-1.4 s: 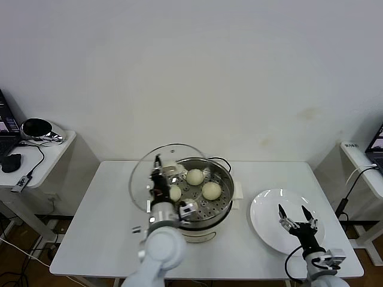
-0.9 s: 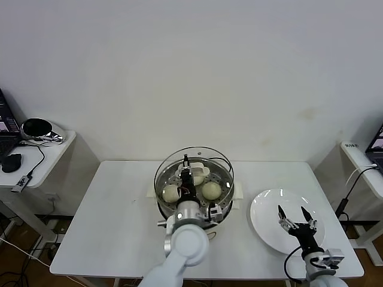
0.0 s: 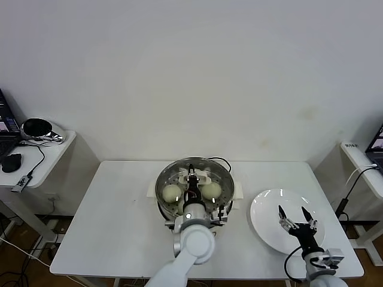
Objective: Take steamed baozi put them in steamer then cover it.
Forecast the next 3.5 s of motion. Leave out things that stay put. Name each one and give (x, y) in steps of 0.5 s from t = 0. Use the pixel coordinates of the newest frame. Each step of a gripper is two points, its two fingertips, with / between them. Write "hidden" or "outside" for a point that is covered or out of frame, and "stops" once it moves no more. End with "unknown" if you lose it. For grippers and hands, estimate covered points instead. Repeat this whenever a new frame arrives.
robot's left gripper: (194, 163)/(194, 165) (192, 164)/(192, 165) (192, 164)/(192, 165) (192, 165)/(192, 167) (194, 162)/(196, 174) (195, 159)/(199, 178) (180, 157)/(189, 176) (128, 181)/(151, 193)
robot's right gripper: (302, 207)/(280, 205) (301, 208)/(280, 206) (301, 208)/(279, 206) (300, 208)/(279, 207) (300, 209)/(279, 207) (301, 209)/(280, 207) (298, 212)/(276, 211) (291, 217)/(269, 218)

